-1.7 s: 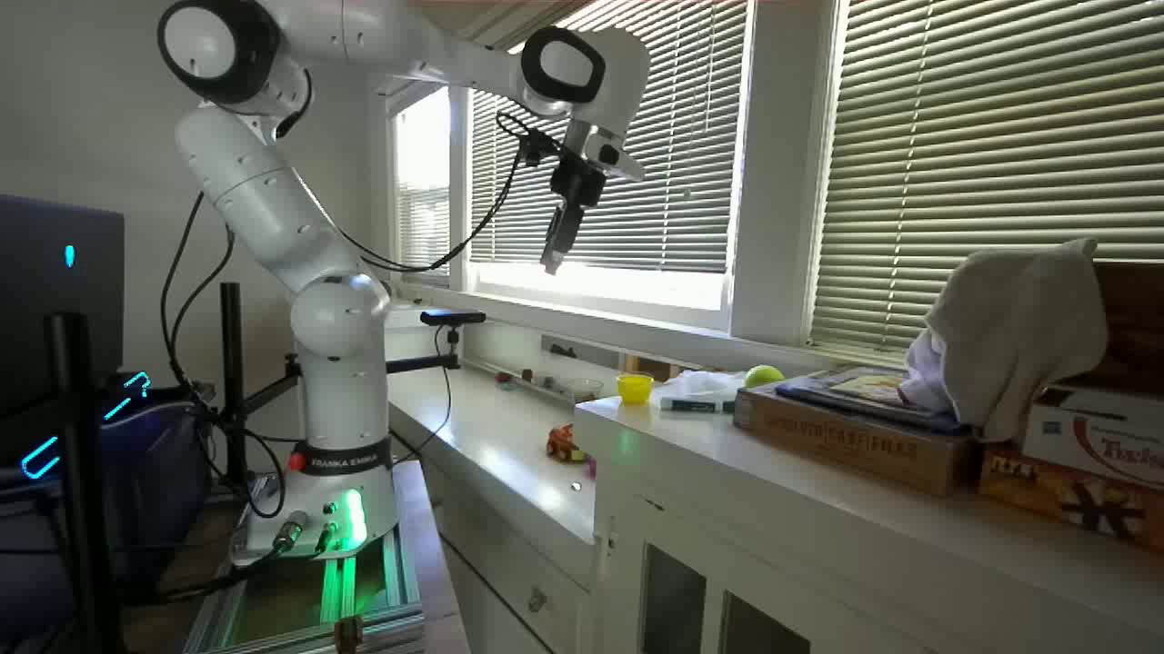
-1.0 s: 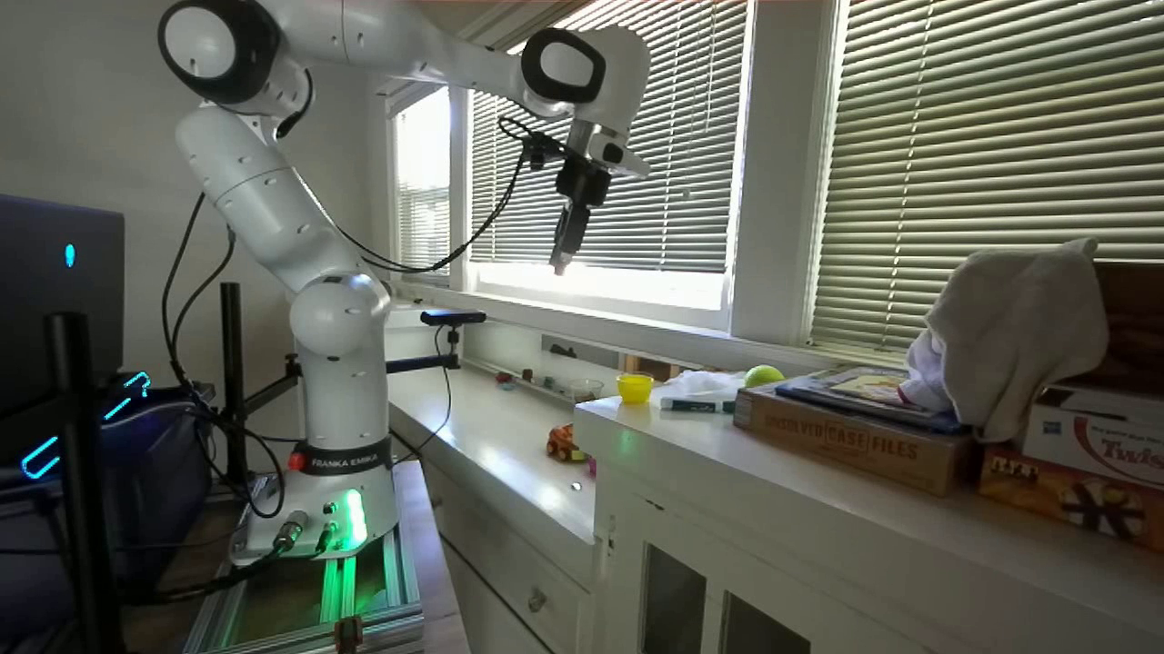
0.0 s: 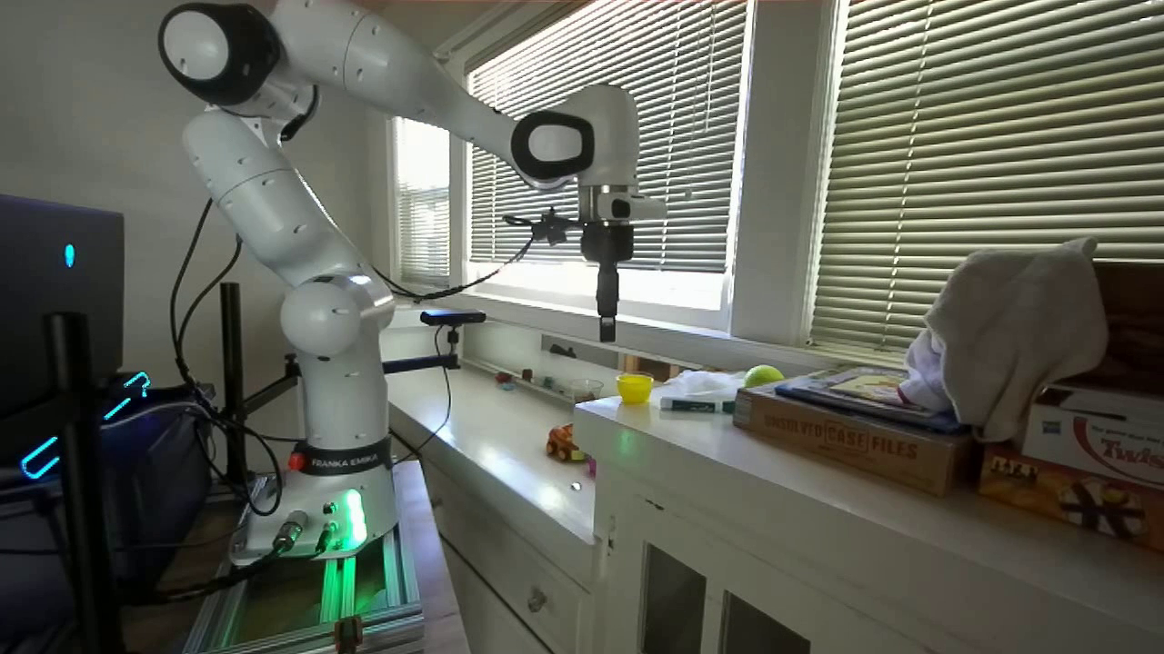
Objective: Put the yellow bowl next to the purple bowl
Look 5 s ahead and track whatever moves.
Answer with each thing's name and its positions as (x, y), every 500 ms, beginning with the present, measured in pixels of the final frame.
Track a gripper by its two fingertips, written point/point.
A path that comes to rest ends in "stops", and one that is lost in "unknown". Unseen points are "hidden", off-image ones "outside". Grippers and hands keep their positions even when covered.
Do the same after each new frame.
gripper: (610, 339)/(611, 328) (613, 362)/(614, 348) (614, 369)/(615, 354) (628, 387)/(625, 371) (637, 388)/(629, 372) (644, 388)/(633, 372) (644, 390)/(636, 379) (642, 372)/(632, 363) (623, 370)/(611, 361) (620, 400)/(608, 391) (611, 425)/(606, 414)

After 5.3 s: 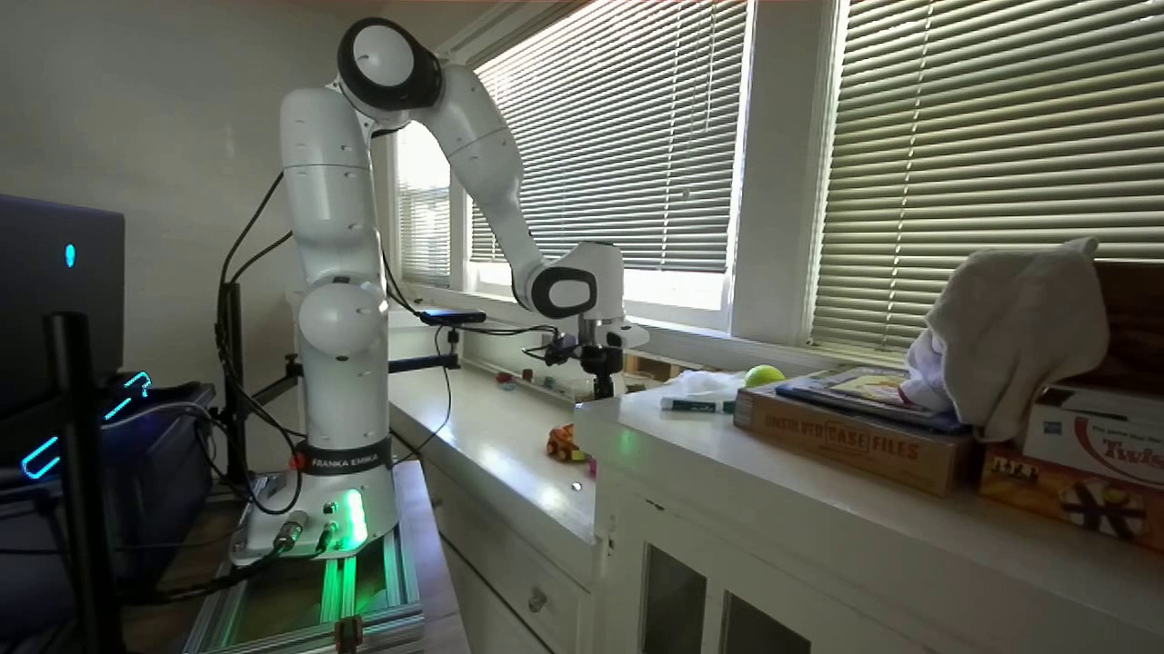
small yellow bowl: hidden hidden hidden hidden hidden (600, 467) (600, 463) (600, 461) (594, 463) (574, 465) (570, 466)
gripper: (607, 436)/(605, 425) (607, 454)/(611, 442) (610, 473)/(619, 462) (607, 478)/(617, 470) (610, 470)/(619, 460) (602, 468)/(609, 457) (602, 465)/(607, 454) (601, 464)/(606, 453) (596, 466)/(601, 455) (576, 468)/(580, 457) (569, 465)/(572, 453)

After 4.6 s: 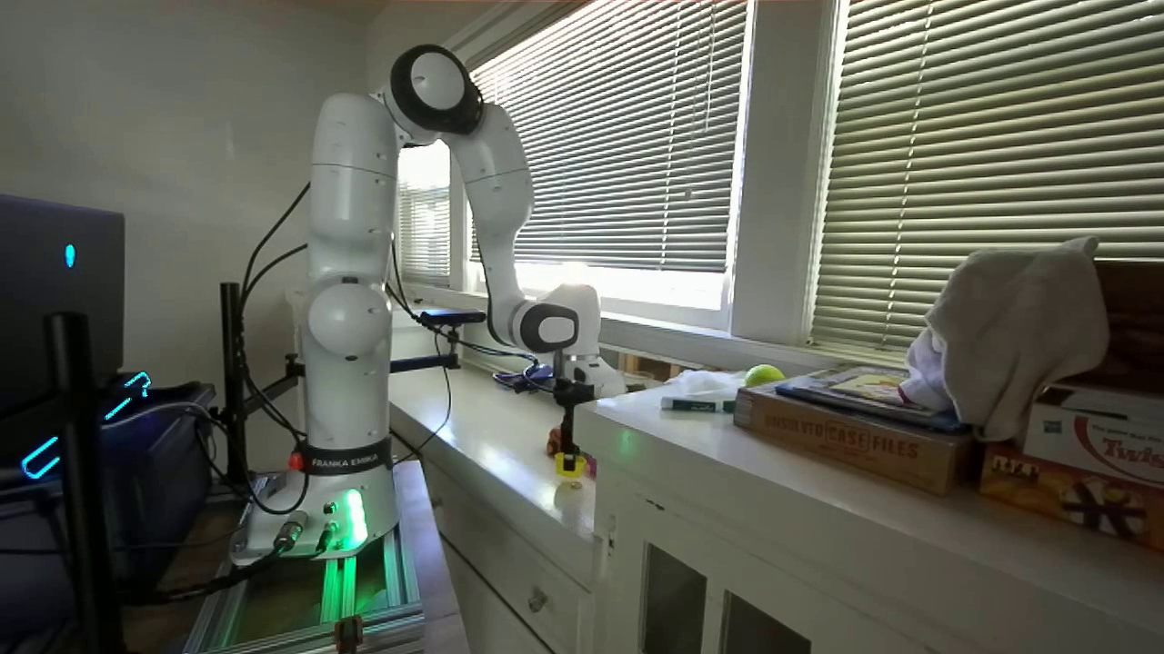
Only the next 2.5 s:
gripper: (571, 468)/(575, 458) (571, 465)/(573, 454) (574, 468)/(575, 456) (567, 470)/(567, 452) (559, 449)/(559, 433) (566, 407)/(559, 393)

